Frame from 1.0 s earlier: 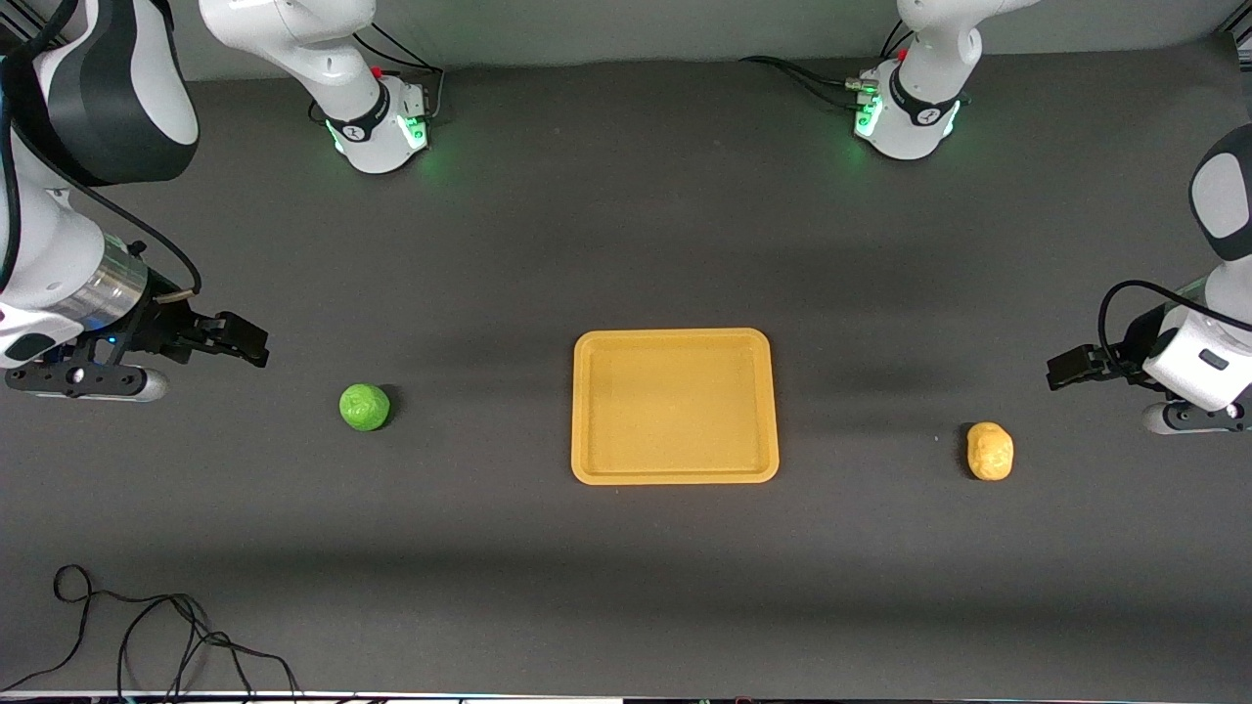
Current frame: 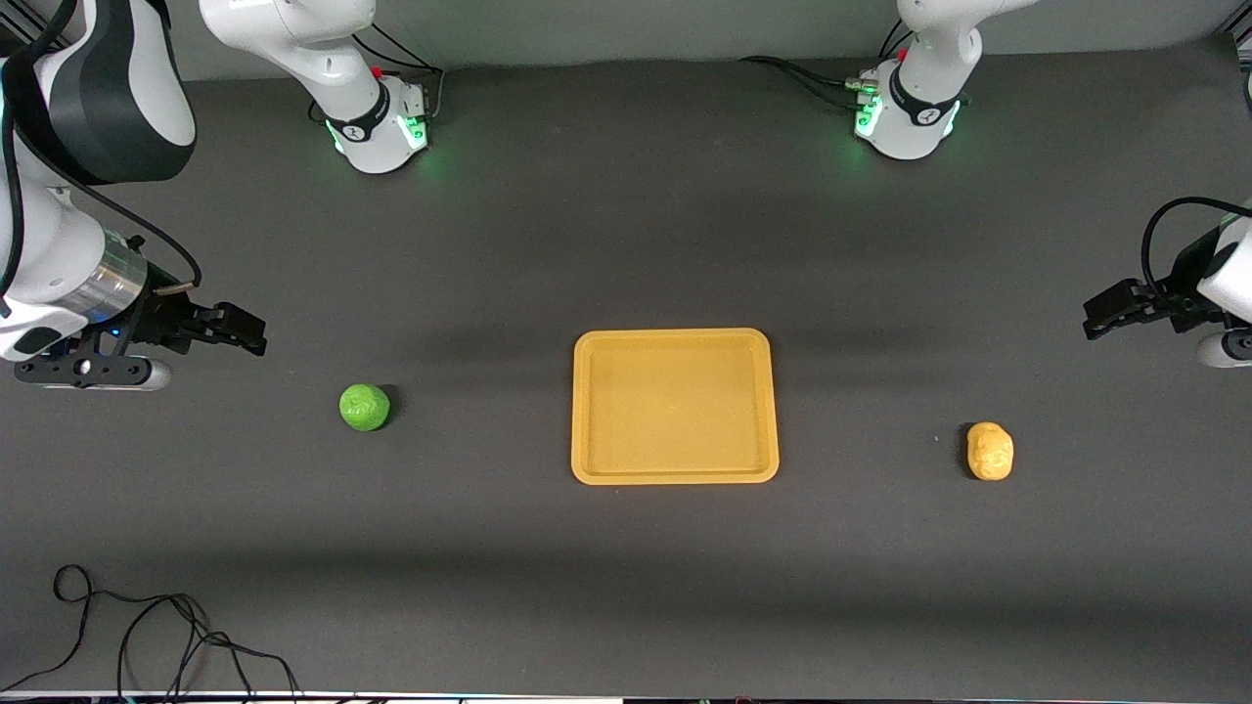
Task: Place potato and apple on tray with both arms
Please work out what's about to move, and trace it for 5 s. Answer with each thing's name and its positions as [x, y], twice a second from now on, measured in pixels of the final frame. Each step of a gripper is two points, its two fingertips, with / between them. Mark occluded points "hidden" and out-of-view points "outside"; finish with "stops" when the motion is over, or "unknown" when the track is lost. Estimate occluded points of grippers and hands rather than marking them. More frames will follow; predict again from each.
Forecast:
green apple: [364, 407] [364, 407] [364, 407] [364, 407] [363, 406] [360, 404] [319, 382] [406, 375] [478, 390] [534, 398] [581, 397]
yellow potato: [990, 450] [990, 450] [990, 450] [990, 450] [991, 446] [991, 432] [902, 389] [768, 385] hidden hidden [743, 397]
robot's left gripper: [1091, 333]/[1171, 327] [1056, 376]/[1128, 372] [995, 448]/[1055, 448] [973, 456]/[1029, 458] [972, 457]/[1010, 459] [977, 437]/[1015, 437] [885, 396]/[926, 393] [746, 395]/[783, 389] [721, 398]/[755, 393] [720, 398]/[773, 391] [762, 413]/[819, 402]
robot's right gripper: [192, 347]/[261, 349] [196, 348]/[266, 346] [230, 372]/[295, 369] [300, 412]/[355, 410] [341, 418]/[390, 416] [344, 419]/[381, 417] [299, 399]/[345, 395] [390, 390]/[433, 391] [489, 408]/[528, 413] [517, 411]/[555, 419] [552, 404]/[589, 413]

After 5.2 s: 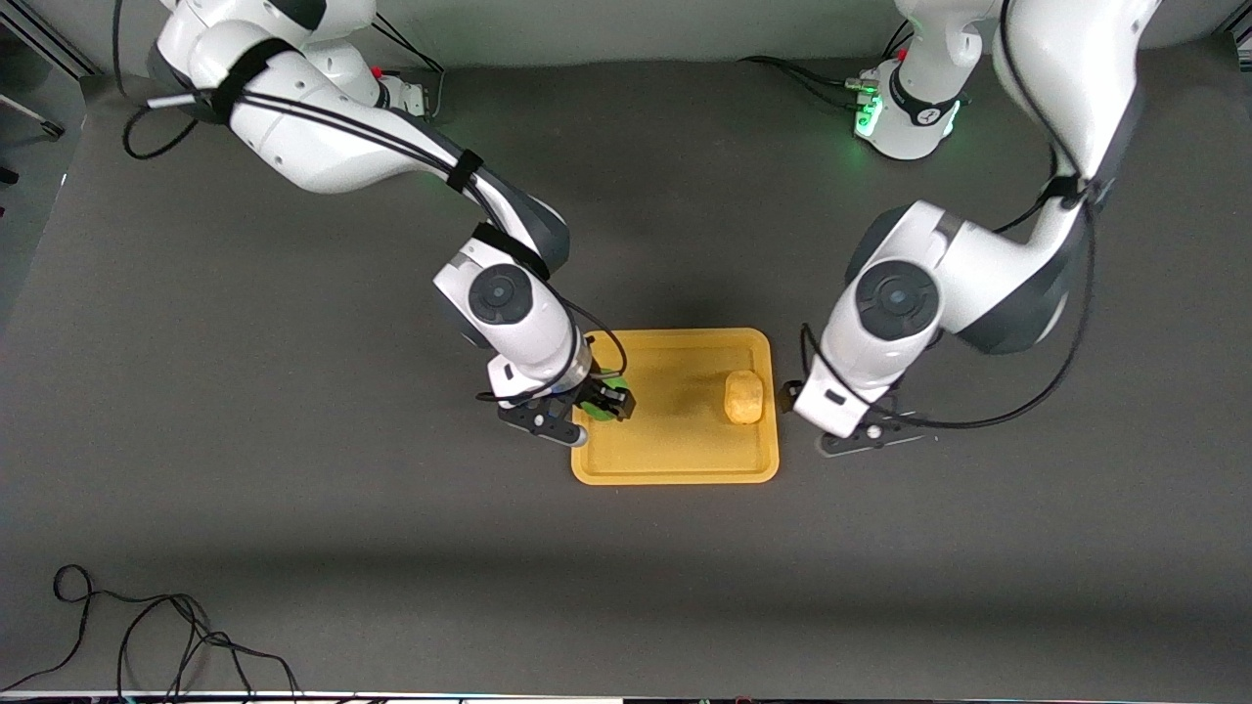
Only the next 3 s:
green apple: [606, 397] [626, 399] [639, 403] [651, 399] stops
robot's left gripper: [803, 406]/[865, 393] [916, 383]/[986, 371] [1027, 336]/[1103, 327] [1017, 331]/[1093, 323] [1021, 319]/[1099, 313] [1027, 319]/[1105, 312] [1034, 313]/[1113, 305]
robot's right gripper: [586, 404]/[621, 415] [607, 403]/[639, 416] [624, 409]/[655, 422] [613, 409]/[659, 428] [489, 374]/[549, 386] [271, 402]/[337, 405] [165, 336]/[234, 336]

